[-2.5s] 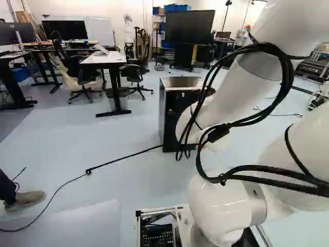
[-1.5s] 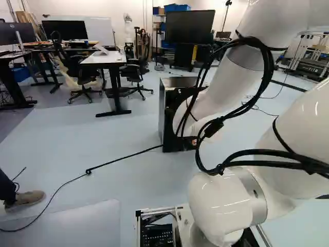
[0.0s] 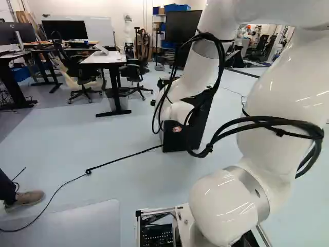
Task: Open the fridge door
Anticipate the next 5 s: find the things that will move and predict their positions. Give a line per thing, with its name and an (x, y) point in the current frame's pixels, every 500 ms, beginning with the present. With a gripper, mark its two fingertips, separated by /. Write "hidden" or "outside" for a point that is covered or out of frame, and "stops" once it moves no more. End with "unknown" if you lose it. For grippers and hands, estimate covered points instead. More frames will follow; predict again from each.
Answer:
robot gripper: (193, 105)/(180, 103) (186, 105)/(175, 101) (181, 105)/(172, 100) (178, 105)/(170, 100) (176, 105)/(170, 100) (176, 104)/(170, 99) (175, 104)/(170, 98) (172, 103)/(168, 98) stops

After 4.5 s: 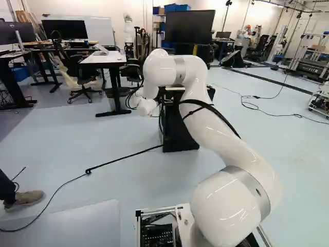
robot gripper: (169, 102)/(166, 97) (171, 101)/(168, 96) (172, 101)/(169, 96) (172, 101)/(169, 96) (172, 101)/(169, 96) (172, 102)/(170, 97) (173, 102)/(171, 98) (173, 102)/(171, 98) (174, 102)/(171, 98) (174, 102)/(172, 98) (176, 104)/(174, 100)

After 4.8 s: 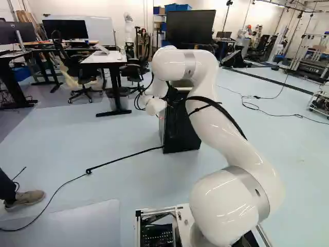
black mini fridge door: (186, 121) (187, 125) (188, 128) (191, 131) (195, 134) (199, 136) (203, 137) (208, 138) (213, 138) (218, 138) (221, 137)
black cord: (88, 172) (88, 172) (88, 172) (88, 172) (88, 172) (89, 172) (90, 173) (93, 176) (98, 178) (103, 181) (108, 183)
robot gripper: (175, 102)/(173, 99) (177, 105)/(175, 102) (181, 109)/(179, 105) (189, 115)/(187, 111) (197, 120)/(196, 116) (207, 123)/(207, 119) (216, 124)/(216, 119) (224, 122)/(224, 118) (230, 119)/(229, 115) (236, 115)/(235, 111) (241, 112)/(240, 108)

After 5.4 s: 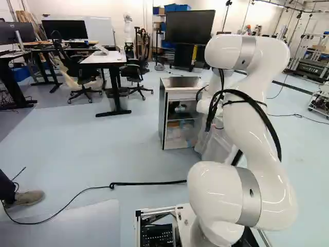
robot gripper: (244, 111)/(243, 107) (247, 110)/(246, 105) (244, 111)/(243, 107) (239, 112)/(238, 108) (234, 114)/(233, 110) (231, 115)/(229, 110) (230, 114)/(227, 110) (229, 113)/(226, 108) (229, 112)/(224, 108) (227, 114)/(216, 110) (222, 116)/(206, 114)

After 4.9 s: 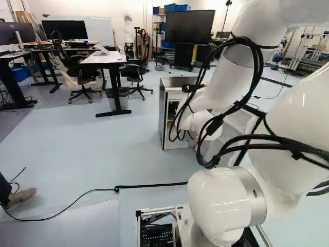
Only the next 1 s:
robot gripper: (223, 115)/(208, 114) (220, 117)/(200, 117) (218, 118)/(198, 118)

